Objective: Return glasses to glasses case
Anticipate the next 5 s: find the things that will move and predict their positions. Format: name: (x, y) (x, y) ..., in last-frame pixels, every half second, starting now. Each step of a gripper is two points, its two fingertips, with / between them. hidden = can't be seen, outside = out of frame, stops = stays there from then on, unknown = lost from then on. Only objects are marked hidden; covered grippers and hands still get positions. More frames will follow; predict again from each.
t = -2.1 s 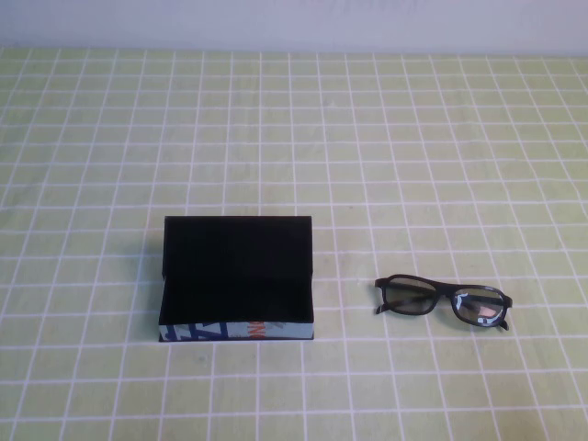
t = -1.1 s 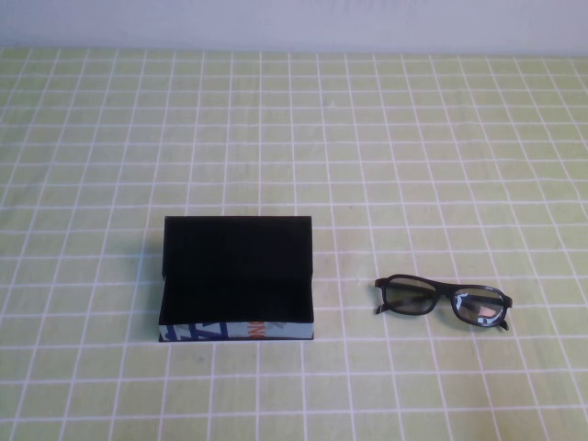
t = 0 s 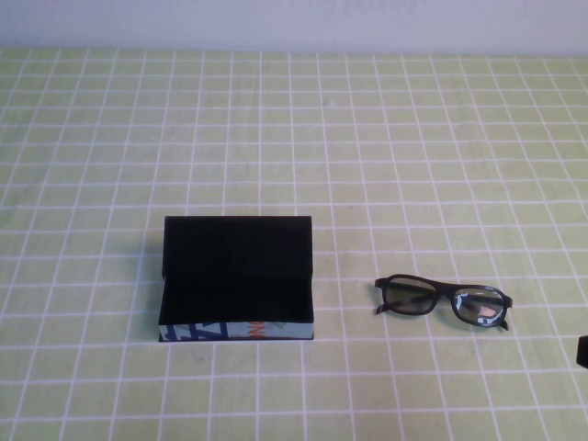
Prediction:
black glasses: (443, 300) (443, 300) (443, 300) (443, 300) (443, 300) (443, 300) (443, 301) (443, 304) (430, 294) (345, 254) (245, 286)
robot's right gripper: outside (505, 289)/(505, 289) (440, 310)/(440, 310) (449, 310)/(450, 281) (450, 305)/(450, 273) (443, 309)/(444, 279) (441, 308)/(442, 285) (443, 306)/(443, 295) (444, 306)/(444, 305) (335, 252)/(335, 250) (243, 290)/(243, 289)

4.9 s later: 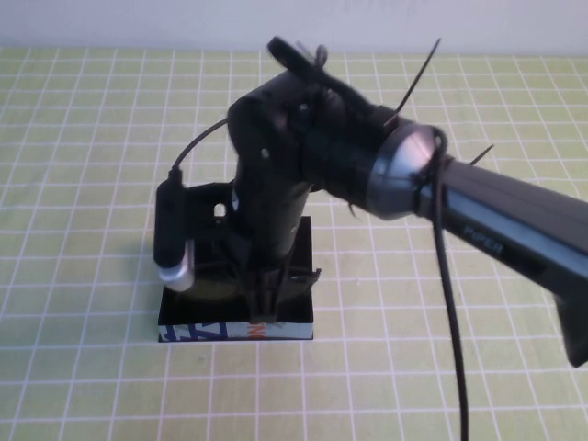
black glasses: (246, 283) (242, 299) (238, 303) (236, 305) (237, 306) (237, 307) (239, 302) stops
robot's left gripper: outside outside outside outside outside outside outside outside outside outside (127, 394)/(127, 394)
robot's right gripper: (248, 285)/(248, 283) (244, 298)/(244, 296) (242, 302)/(242, 300) (237, 308)/(237, 307) (239, 309)/(239, 308) (239, 313)/(239, 310) (248, 296)/(248, 271) (298, 213)/(298, 212) (318, 180)/(318, 180) (301, 178)/(301, 178) (300, 178)/(300, 178)

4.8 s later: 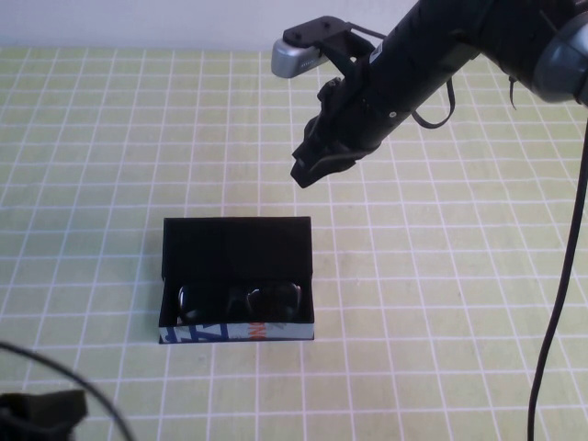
black glasses case: (237, 279) (237, 279) (237, 279) (238, 276) (238, 276) (238, 279) (239, 281) (235, 293) (231, 310) stops
robot's left gripper: (78, 400)/(78, 400) (192, 359)/(192, 359) (203, 340)/(203, 340) (207, 339)/(207, 339) (207, 339)/(207, 339) (207, 339)/(207, 339) (207, 339)/(207, 339) (202, 343)/(202, 343) (152, 301)/(152, 301) (60, 305)/(60, 305) outside
robot's right gripper: (300, 178)/(300, 178) (296, 175)/(296, 175) (287, 170)/(287, 170) (279, 186)/(279, 186) (276, 208)/(276, 208) (273, 214)/(273, 214) (272, 230)/(272, 230) (249, 249)/(249, 249) (250, 307)/(250, 307) (254, 310)/(254, 310) (265, 203)/(265, 203)

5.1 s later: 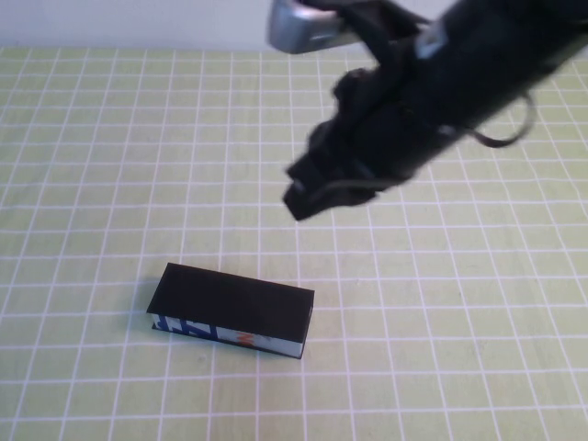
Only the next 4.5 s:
robot's right gripper: (295, 206)/(295, 206) (476, 359)/(476, 359) outside outside outside outside outside stops

